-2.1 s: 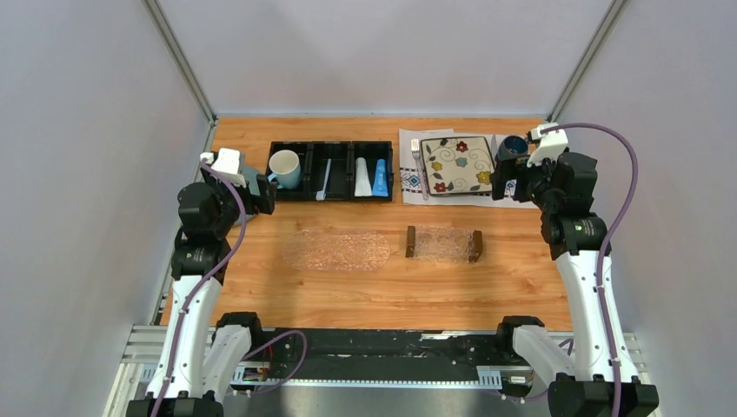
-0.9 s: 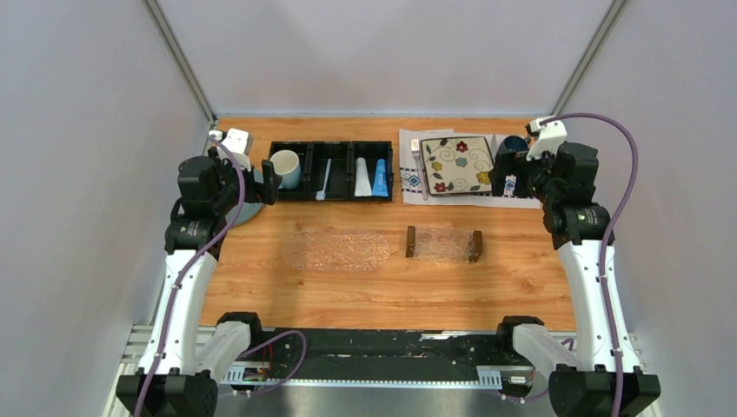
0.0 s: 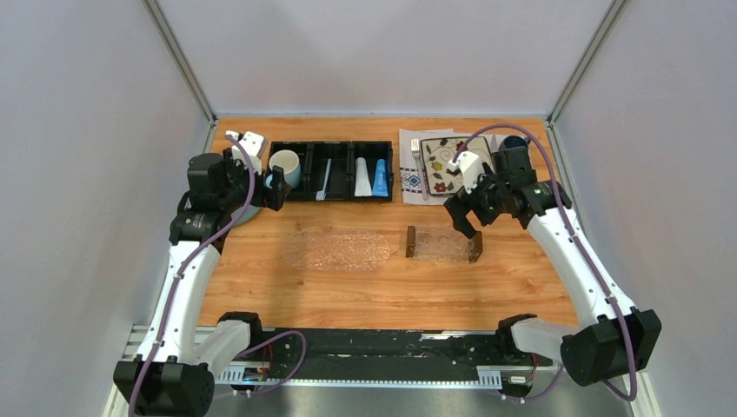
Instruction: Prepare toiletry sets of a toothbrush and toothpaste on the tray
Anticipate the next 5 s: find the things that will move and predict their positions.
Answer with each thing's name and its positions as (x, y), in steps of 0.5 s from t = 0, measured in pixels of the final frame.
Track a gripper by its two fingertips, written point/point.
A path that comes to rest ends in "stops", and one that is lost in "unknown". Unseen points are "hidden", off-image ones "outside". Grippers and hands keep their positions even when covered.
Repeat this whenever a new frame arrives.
clear holder with brown wooden ends: (443, 244) (443, 244) (443, 244) (444, 240) (444, 233) (444, 231) (443, 230) (443, 229) (442, 227) (415, 226) (380, 231)
robot's left gripper: (260, 174)/(289, 185) (259, 177)/(288, 190) (258, 176)/(287, 191) (257, 178)/(286, 192) (257, 178)/(286, 193) (256, 178)/(286, 192) (255, 178)/(285, 193) (255, 180)/(285, 194) (251, 181)/(281, 196) (241, 180)/(272, 191) (225, 181)/(259, 188)
robot's right gripper: (456, 226)/(479, 202) (451, 244)/(460, 214) (446, 250)/(451, 220) (445, 257)/(449, 227) (444, 249)/(448, 219) (445, 242)/(449, 211) (444, 239)/(449, 209) (445, 240)/(448, 214) (445, 239)/(448, 215) (417, 238)/(420, 212) (378, 242)/(381, 215)

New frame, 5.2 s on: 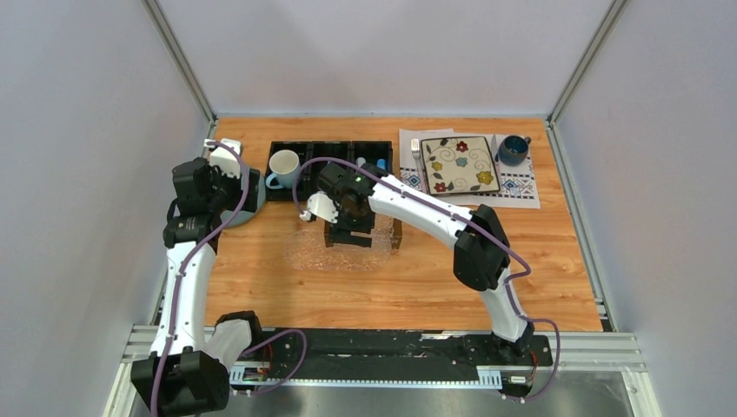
clear holder with brown wooden ends: (363, 233) (355, 236) (352, 242) stops
robot's right gripper: (365, 244)/(368, 217) (354, 249)/(358, 222) (354, 253)/(357, 227) stops

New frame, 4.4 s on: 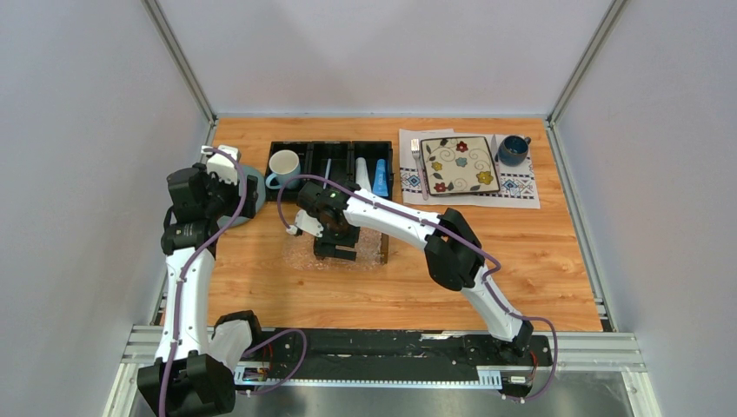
robot's left gripper: (223, 186)/(256, 194) (223, 187)/(256, 195) (224, 187)/(256, 195) (225, 187)/(257, 195) (234, 185)/(264, 193) (244, 157)/(269, 165) (259, 147)/(277, 153) (269, 150)/(281, 156) (274, 154)/(283, 160) (279, 159)/(284, 163) (282, 160)/(282, 160)
robot's right gripper: (354, 258)/(358, 232) (354, 258)/(358, 232) (354, 260)/(359, 229) (355, 260)/(360, 228) (349, 244)/(357, 209) (368, 226)/(380, 193) (388, 224)/(403, 193) (394, 227)/(410, 198) (399, 227)/(414, 198) stops

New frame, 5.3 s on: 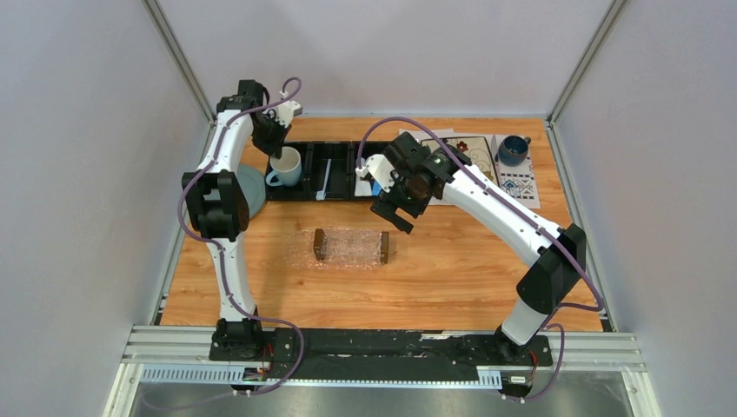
light blue mug: (284, 166) (280, 167) (278, 191) (285, 223) (290, 228) (291, 234) stops
robot's left gripper: (280, 156)/(280, 156) (276, 155)/(276, 155) (273, 177)/(273, 177) (281, 214)/(281, 214) (287, 215)/(287, 215) (286, 225)/(286, 225) (288, 226)/(288, 226) (288, 226)/(288, 226) (287, 225)/(291, 229) (284, 220)/(292, 228) (277, 201)/(289, 213)
robot's right gripper: (401, 228)/(417, 199) (406, 228)/(423, 199) (411, 234)/(427, 205) (417, 238)/(434, 210) (418, 236)/(435, 208) (418, 236)/(435, 207) (418, 235)/(435, 207) (417, 236)/(435, 207) (418, 237)/(435, 209) (418, 237)/(435, 209) (404, 216)/(425, 191)

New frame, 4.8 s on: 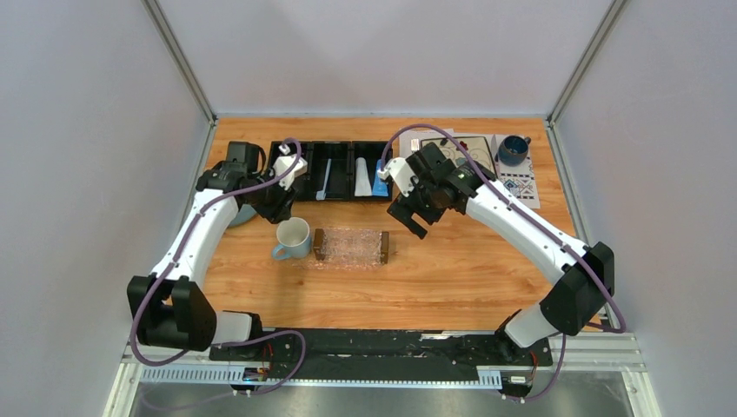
robot's left gripper: (280, 207)/(290, 217) (273, 192)/(290, 206) (268, 192)/(289, 208) (266, 191)/(288, 207) (266, 193)/(288, 208) (267, 194)/(288, 209) stops
robot's right gripper: (413, 231)/(432, 204) (388, 190)/(413, 169) (371, 170)/(395, 156) (366, 163)/(387, 152) (360, 167)/(380, 158) (357, 171)/(377, 163) (358, 177)/(378, 169) stops

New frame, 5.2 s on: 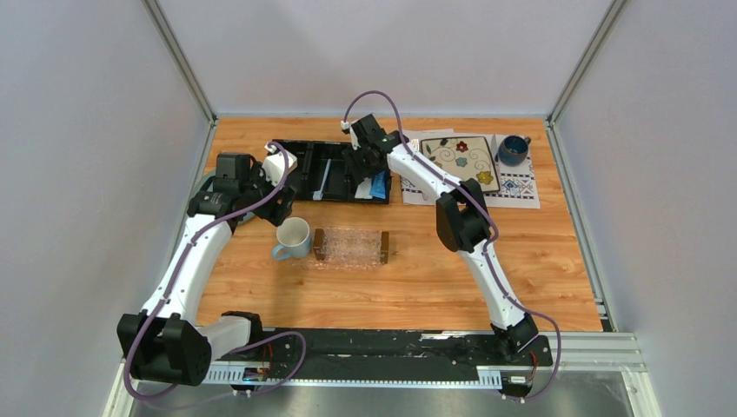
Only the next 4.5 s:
robot's left gripper: (271, 196)/(291, 211) (272, 196)/(292, 210) (272, 195)/(292, 210) (272, 196)/(292, 210) (272, 196)/(292, 210) (272, 196)/(292, 210) (271, 195)/(291, 210) (279, 187)/(298, 202) (305, 159)/(321, 179) (328, 151)/(338, 178)
robot's right gripper: (360, 180)/(376, 172) (361, 180)/(377, 171) (366, 178)/(378, 172) (369, 177)/(377, 173) (368, 177)/(374, 175) (370, 176)/(374, 175) (369, 162)/(373, 162) (367, 157)/(370, 156) (366, 158)/(369, 158) (364, 169)/(366, 169)

